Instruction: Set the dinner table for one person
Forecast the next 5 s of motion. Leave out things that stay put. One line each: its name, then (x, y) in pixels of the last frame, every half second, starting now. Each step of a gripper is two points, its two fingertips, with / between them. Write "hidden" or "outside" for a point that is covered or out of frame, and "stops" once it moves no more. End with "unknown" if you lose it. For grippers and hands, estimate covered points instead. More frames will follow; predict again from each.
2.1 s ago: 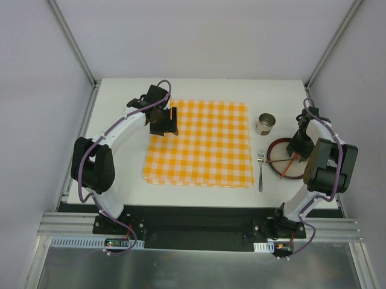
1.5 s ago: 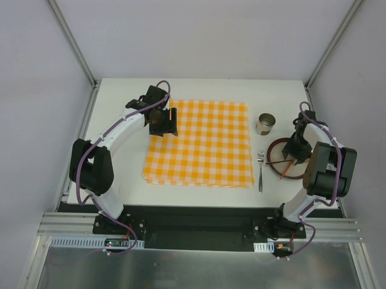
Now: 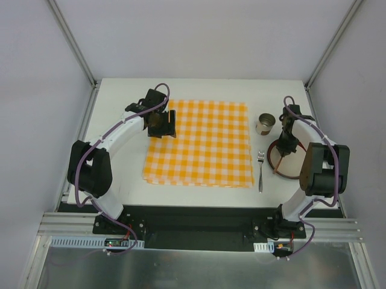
copper spoon: (283, 154) (274, 155) (269, 162) (264, 167) (263, 169) stops
orange chopsticks: (283, 155) (273, 155) (269, 162) (264, 165) (264, 168) (266, 170) stops
robot's left gripper: (162, 136)/(175, 136) (162, 138)/(175, 137) (160, 138)/(173, 138) (159, 139)/(173, 139) (159, 139)/(173, 139) (159, 139)/(173, 139) (160, 138)/(173, 137) (172, 136)/(186, 136) (175, 133)/(188, 134) stops
robot's right gripper: (283, 155)/(283, 155) (274, 153)/(274, 153) (269, 163)/(269, 163) (263, 163)/(263, 163) (264, 165)/(264, 165) (263, 165)/(271, 165) (268, 155)/(278, 156) (284, 158)/(293, 162) (295, 167)/(303, 171) (299, 171)/(307, 177) (297, 161)/(306, 169)

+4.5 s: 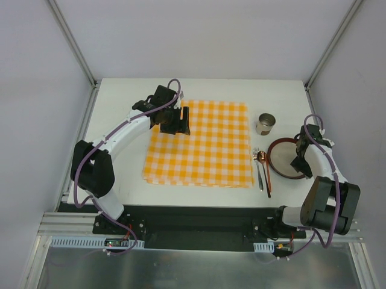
red-rimmed plate: (289, 158) (289, 158) (289, 158) (289, 158) (290, 158) (290, 157) (288, 155) (283, 153) (280, 151) stops
robot's right gripper: (300, 171)/(308, 177) (297, 162)/(305, 169) (299, 157)/(310, 166) (297, 158)/(306, 166) (303, 169)/(311, 177) (304, 169)/(310, 177) (307, 169)/(307, 169) (300, 167)/(300, 167) (298, 166)/(298, 166) stops

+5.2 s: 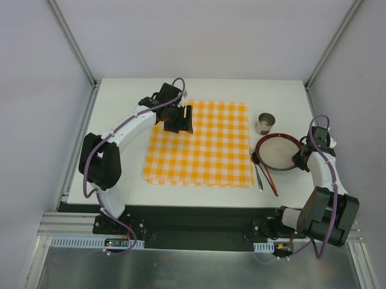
red-rimmed plate: (279, 152) (278, 153) (278, 153) (277, 154) (274, 155) (270, 155) stops
orange chopsticks: (269, 175) (270, 175) (271, 174) (272, 173) (272, 172) (271, 170) (273, 168) (275, 164) (275, 164) (275, 164) hidden
robot's left gripper: (180, 132)/(192, 132) (209, 129)/(216, 129) (213, 131)/(221, 131) (213, 131)/(221, 131) (213, 131)/(221, 131) (213, 131)/(221, 131) (207, 136)/(216, 136) (201, 129)/(210, 130) (191, 139)/(201, 140) (187, 140)/(197, 141) (185, 141)/(195, 143)
robot's right gripper: (298, 165)/(298, 165) (297, 165)/(298, 165) (297, 164)/(298, 164) (298, 166)/(298, 166) (292, 166)/(292, 166) (290, 166)/(291, 166) (291, 166)/(291, 166) (291, 162)/(291, 162) (287, 154)/(290, 156) (260, 156)/(260, 156) (235, 156)/(235, 156)

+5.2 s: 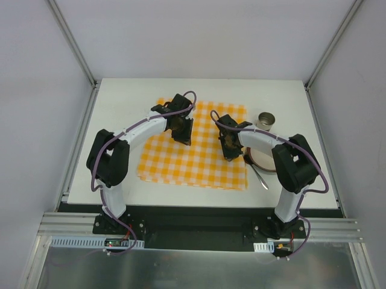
yellow checkered placemat: (197, 144) (195, 142) (193, 135) (193, 132) (194, 131) (195, 124) (197, 119) stops
robot's left gripper: (188, 143)/(190, 144) (188, 150)/(188, 150) (188, 142)/(189, 142) (183, 141)/(183, 141) (178, 143)/(180, 143) (176, 132)/(177, 132) (175, 126)/(177, 126) (171, 122)/(173, 122) (167, 120)/(168, 120) (165, 120)/(171, 118) (164, 136)/(164, 136)
robot's right gripper: (229, 160)/(229, 160) (228, 159)/(228, 159) (228, 148)/(228, 148) (231, 139)/(231, 139) (231, 139)/(231, 139) (230, 135)/(230, 135) (231, 126)/(231, 126) (231, 125)/(231, 125) (229, 123)/(233, 124) (236, 113)/(242, 114) (237, 124)/(240, 124)

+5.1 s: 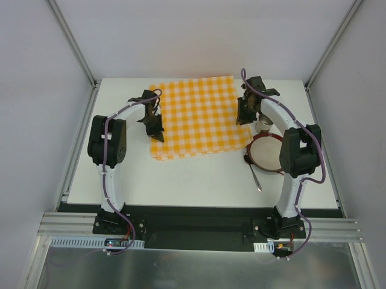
robot's left gripper: (164, 141)/(164, 141) (165, 137)/(166, 137) (162, 134)/(164, 133) (169, 132)/(176, 130) (211, 128)/(216, 129) (217, 139)/(223, 139) (221, 139)/(226, 139) (219, 140)/(224, 141) (216, 143)/(221, 144) (211, 142)/(216, 142) (210, 141)/(215, 142)
robot's right gripper: (237, 123)/(240, 124) (239, 122)/(242, 123) (242, 122)/(245, 122) (255, 126)/(259, 126) (269, 141)/(274, 142) (275, 151)/(282, 154) (279, 155)/(286, 158) (267, 150)/(273, 152) (249, 146)/(254, 147) (243, 146)/(246, 147) (240, 143)/(243, 143)

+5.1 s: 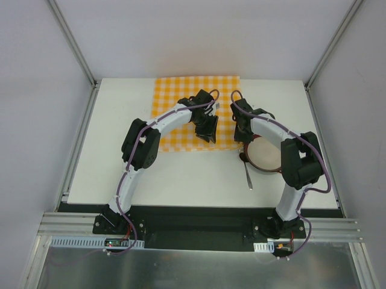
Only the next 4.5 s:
silver fork: (246, 167) (246, 170) (248, 174) (249, 178) stops
copper spoon: (262, 165) (263, 166) (265, 166) (269, 165) stops
robot's left gripper: (210, 141)/(215, 142) (207, 143)/(212, 144) (206, 141)/(211, 141) (206, 141)/(211, 141) (208, 137)/(215, 137) (220, 139)/(225, 140) (222, 140)/(227, 141) (222, 139)/(227, 140) (217, 133)/(222, 133) (215, 135)/(220, 135)
robot's right gripper: (240, 142)/(243, 143) (239, 148)/(242, 148) (241, 152)/(244, 153) (244, 157)/(246, 158) (243, 148)/(252, 149) (262, 143)/(272, 145) (283, 152)/(292, 156) (288, 155)/(296, 159) (289, 157)/(298, 161) (290, 159)/(298, 163)

